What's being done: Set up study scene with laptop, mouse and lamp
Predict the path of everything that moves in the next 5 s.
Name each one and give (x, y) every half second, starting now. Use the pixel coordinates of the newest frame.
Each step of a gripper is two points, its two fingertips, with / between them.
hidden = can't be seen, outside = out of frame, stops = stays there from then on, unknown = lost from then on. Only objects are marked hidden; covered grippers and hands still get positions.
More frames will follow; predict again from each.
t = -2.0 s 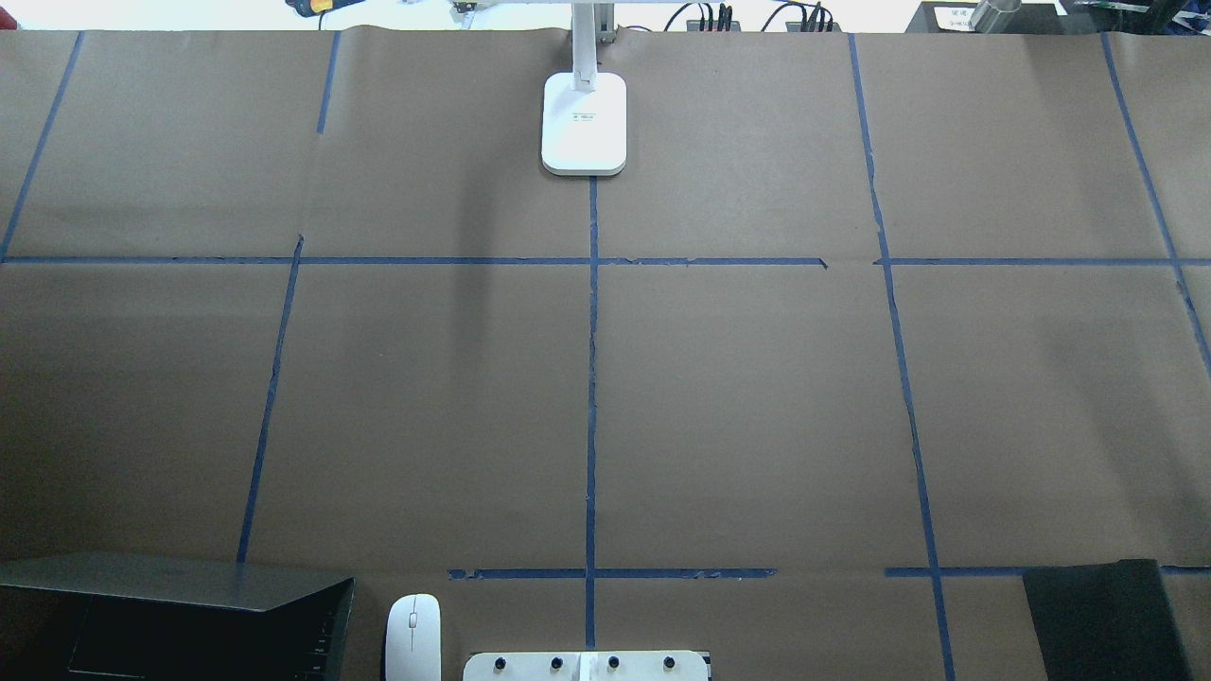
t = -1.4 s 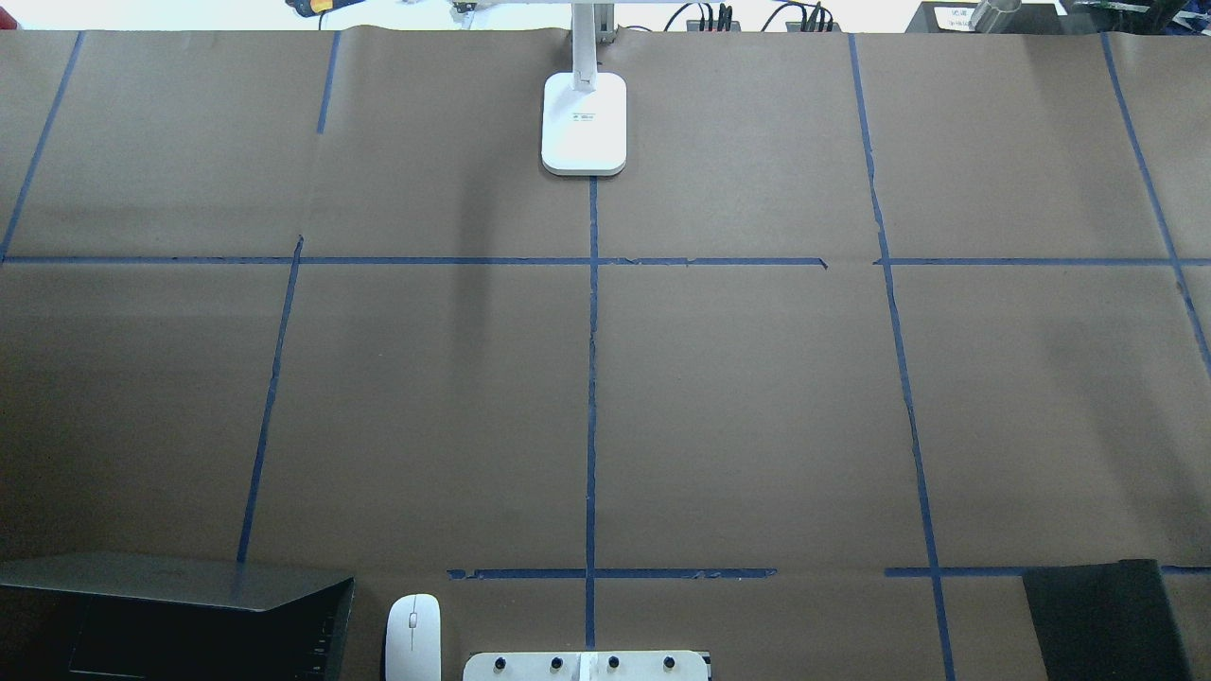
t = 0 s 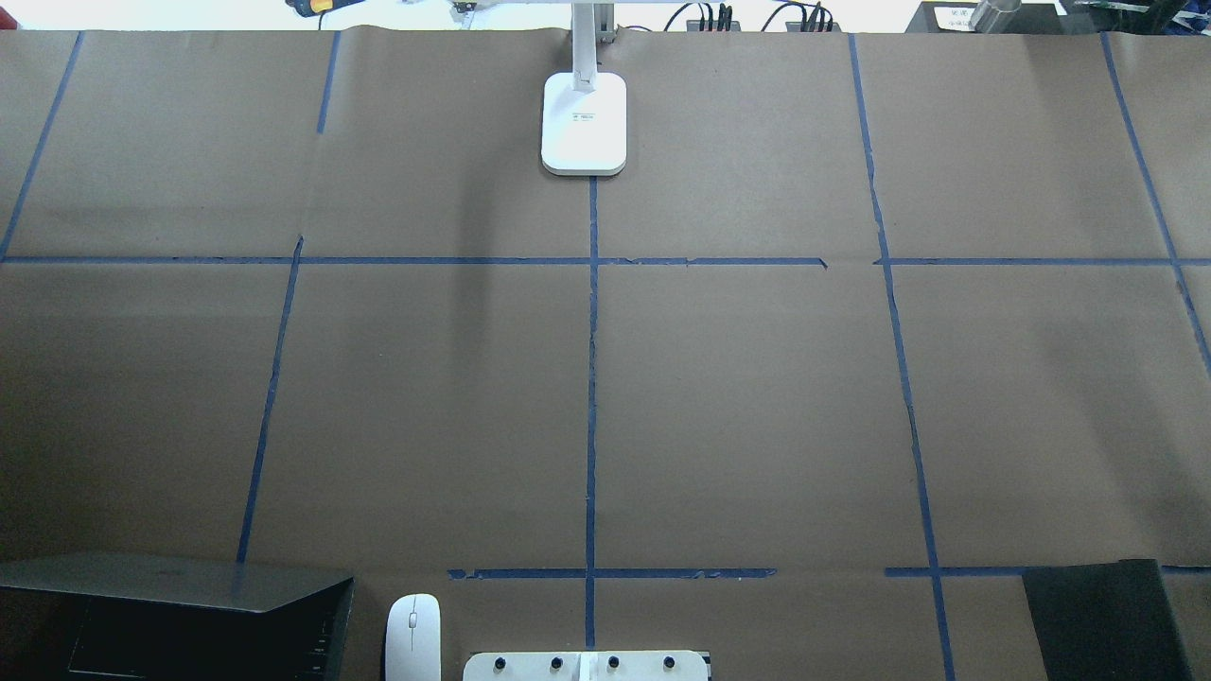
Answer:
open grey laptop: (180, 639) (180, 639) (180, 639) (180, 639) (180, 639) (180, 639) (180, 639) (180, 639) (219, 559) (262, 469) (362, 334)
robot's left gripper: outside outside/(15, 440) outside/(50, 473) outside/(59, 511) (20, 643)/(92, 544) (44, 641)/(102, 540) (66, 631)/(107, 536) (88, 633)/(118, 564) (110, 564)/(112, 558) (184, 373)/(187, 367) (328, 213)/(330, 208)

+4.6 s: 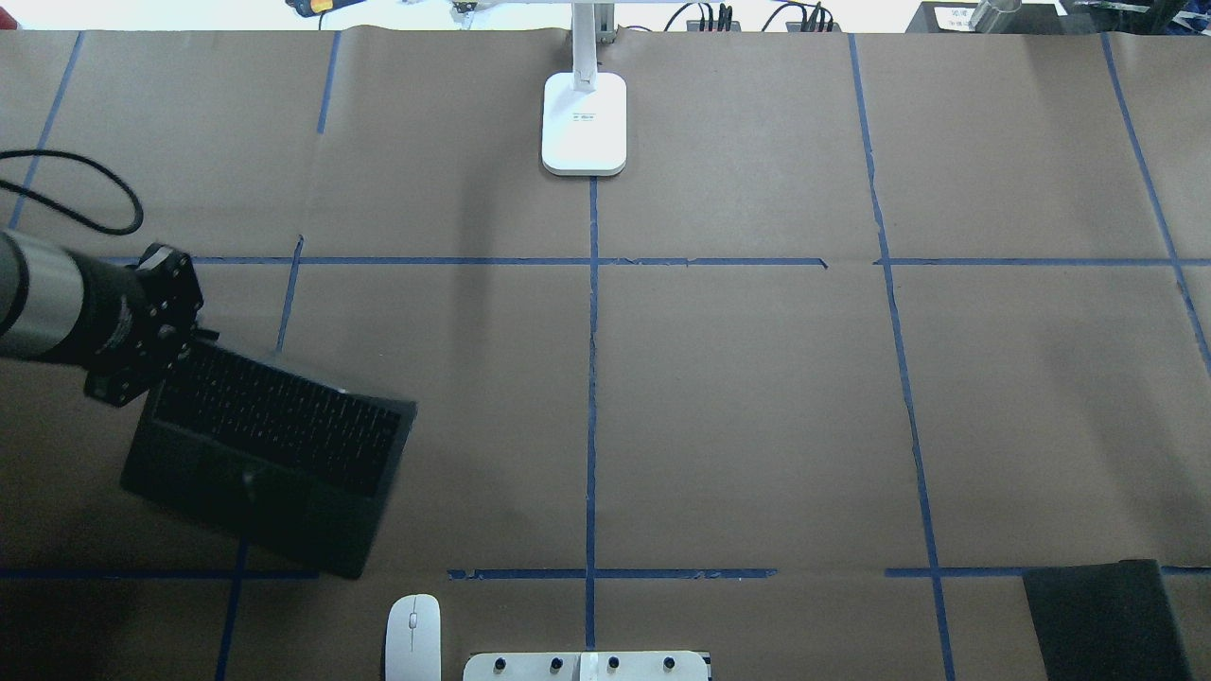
open grey laptop: (269, 456) (380, 325) (492, 276) (560, 271) (567, 269) stops
robot's left gripper: (206, 342)/(209, 336) (347, 203)/(349, 198) (476, 170)/(477, 166) (552, 173)/(552, 168) (559, 179)/(559, 174) (563, 179)/(563, 170) (558, 203)/(569, 136) (493, 242)/(520, 162) (422, 271)/(467, 194) (409, 263)/(457, 189) (403, 264)/(451, 191)
robot's right gripper: outside outside outside outside outside outside outside (1196, 342)/outside (1110, 441)/(1184, 455) (1113, 518)/(1188, 534) (1115, 551)/(1191, 563)

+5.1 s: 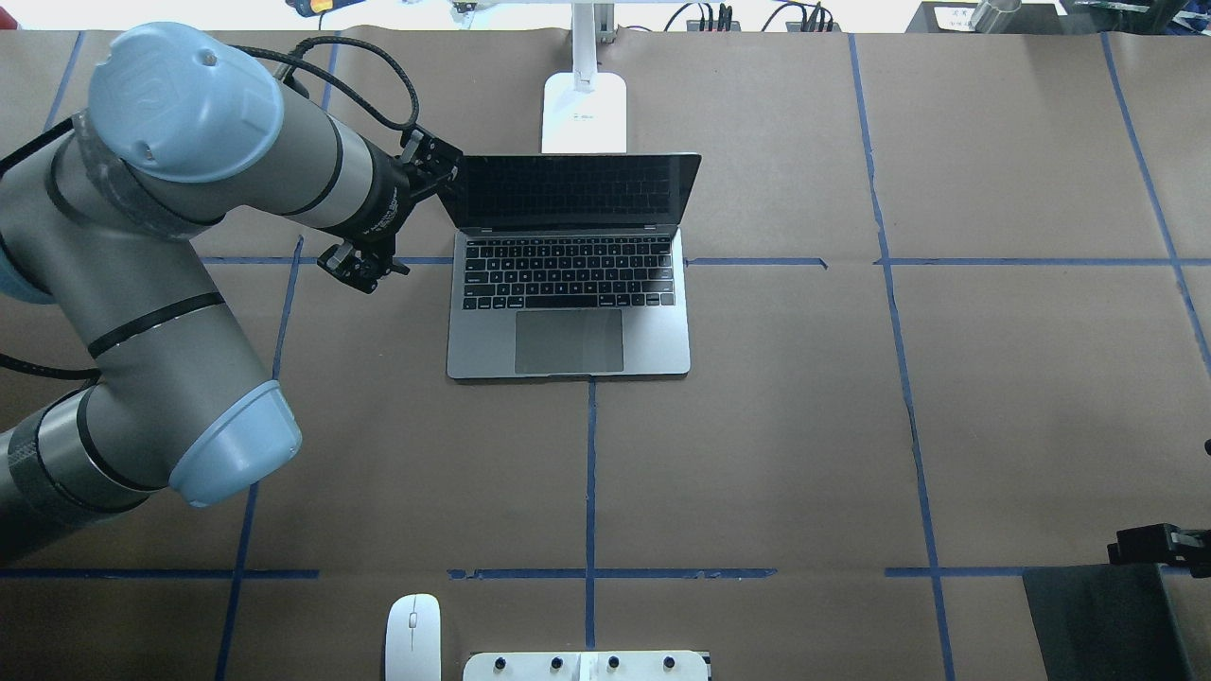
black mouse pad: (1107, 634) (1107, 634) (1093, 631) (1031, 597) (931, 503) (876, 424) (852, 353) (827, 283) (815, 252) stops
robot's left gripper: (403, 264)/(451, 191) (402, 261)/(450, 189) (400, 257)/(449, 184) (395, 251)/(443, 177) (390, 246)/(437, 172) (379, 237)/(426, 161) (377, 235)/(424, 159) (377, 235)/(423, 159) (366, 242)/(412, 166) (338, 318)/(391, 249) (325, 511)/(404, 470)
robot's right gripper: (1114, 555)/(1189, 567) (1116, 580)/(1180, 589) (1138, 589)/(1152, 591) (1075, 557)/(1076, 557) (976, 463)/(977, 463) (876, 330)/(878, 331) (846, 249)/(847, 249) (831, 197)/(836, 198) (818, 162)/(883, 172) (896, 179)/(972, 191) (986, 221)/(1067, 235)

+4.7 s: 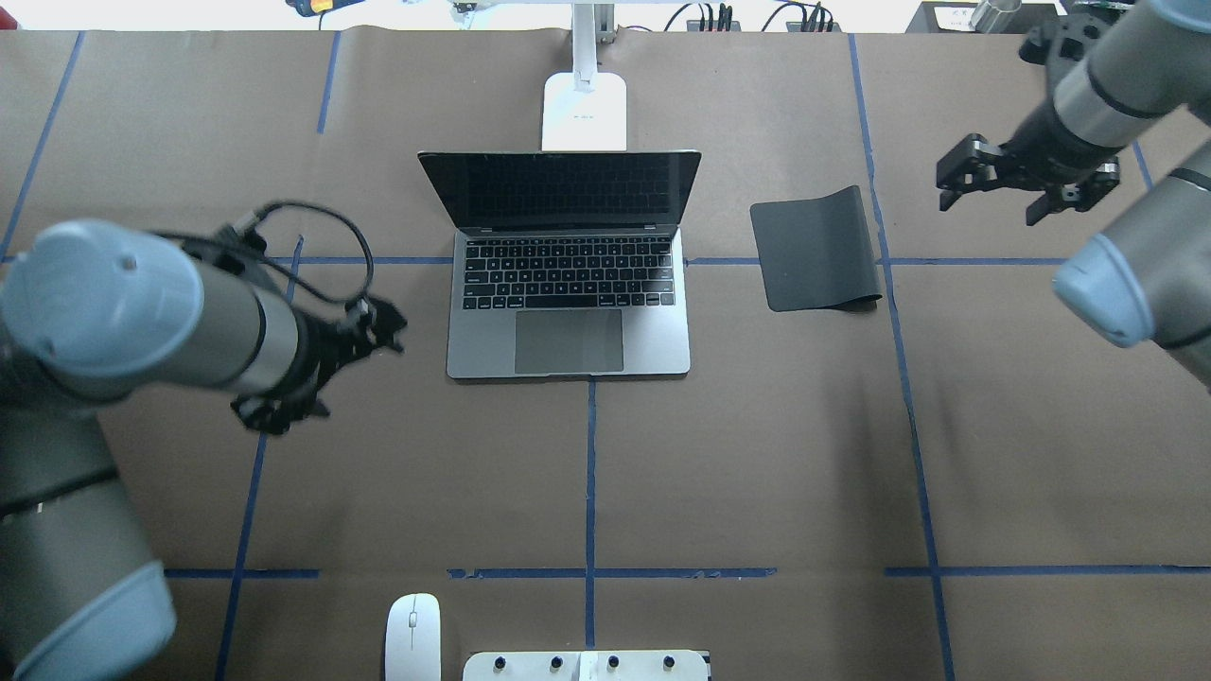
white computer mouse: (412, 643) (412, 643) (412, 643) (412, 643) (412, 643) (412, 643) (412, 643) (412, 643) (416, 637) (429, 579) (506, 493)
robot's left gripper: (329, 408)/(396, 351) (329, 592)/(412, 564) (339, 659)/(423, 649) (375, 662)/(457, 656) (377, 655)/(458, 648) (375, 653)/(456, 647) (378, 649)/(457, 643) (383, 648)/(451, 643) (392, 643)/(444, 639) (397, 583)/(450, 576) (473, 488)/(525, 489)
robot's right gripper: (945, 204)/(1025, 217) (996, 225)/(1077, 240) stops

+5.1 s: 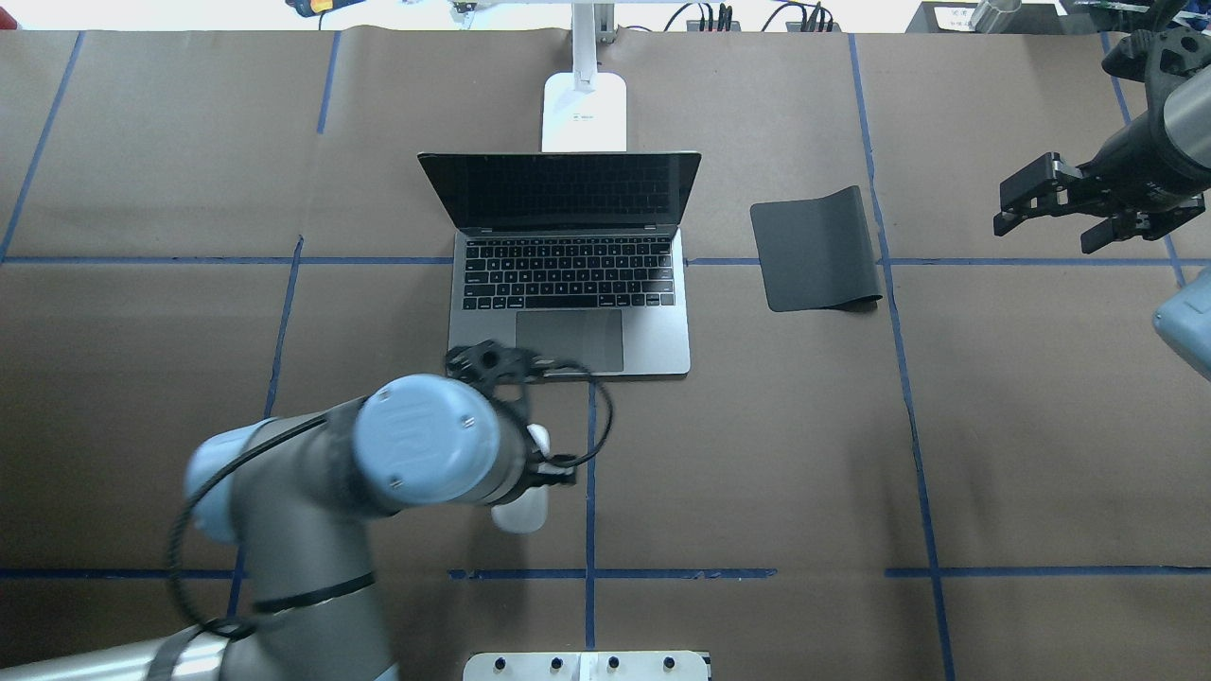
white computer mouse: (520, 479) (656, 410) (745, 344) (791, 299) hidden hidden hidden hidden hidden (797, 263) (797, 263)
robot's left gripper: (494, 473)/(545, 476) (629, 402)/(678, 405) (730, 342)/(778, 339) (774, 282)/(821, 277) (794, 243)/(843, 238) (789, 236)/(837, 231) (780, 239)/(837, 233) (788, 238)/(862, 235) (803, 245)/(880, 245) (733, 263)/(814, 262) (521, 292)/(599, 299)
robot's right gripper: (998, 229)/(1080, 245) (1016, 228)/(1098, 245) (1055, 238)/(1139, 251) (1063, 243)/(1146, 255) (1062, 243)/(1145, 255) (1061, 242)/(1144, 254) (1063, 245)/(1146, 255) (1061, 243)/(1144, 253) (1059, 241)/(1142, 250) (1071, 247)/(1155, 257) (1083, 258)/(1168, 268)

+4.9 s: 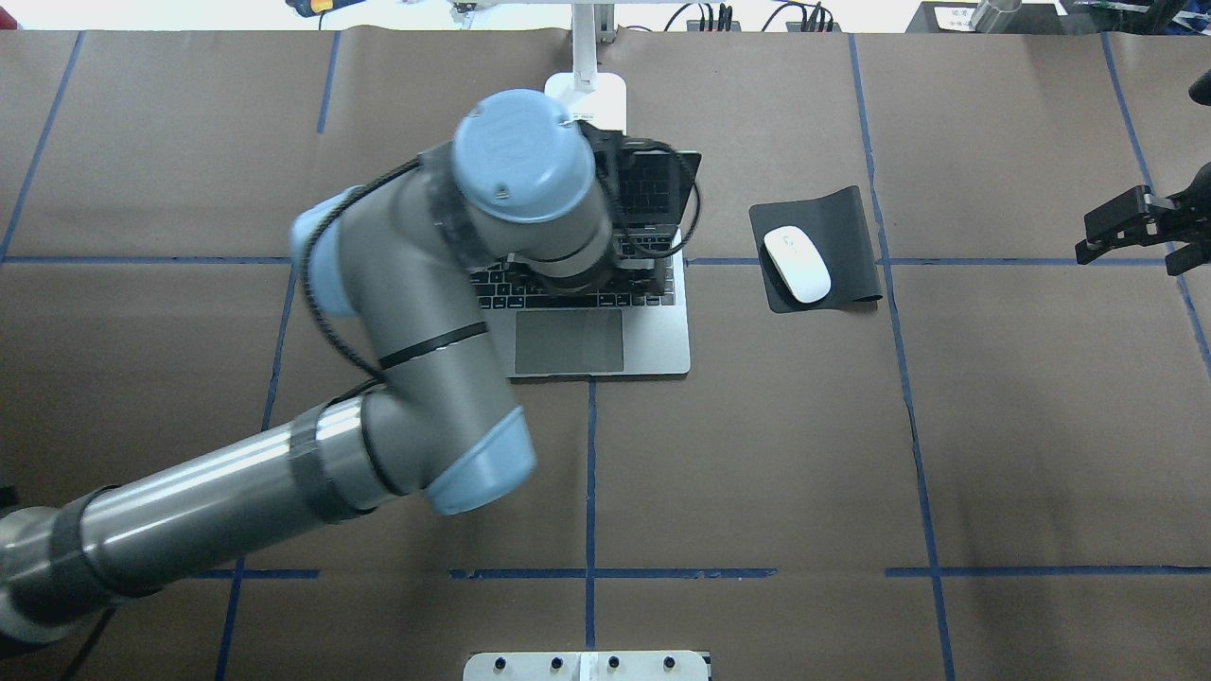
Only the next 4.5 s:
robot's left gripper: (559, 287)/(638, 292) (326, 278)/(403, 299) (26, 257)/(101, 294) outside outside outside outside outside outside outside
robot's right gripper: (1081, 256)/(1166, 266) (1126, 257)/outside outside outside outside outside outside outside outside outside

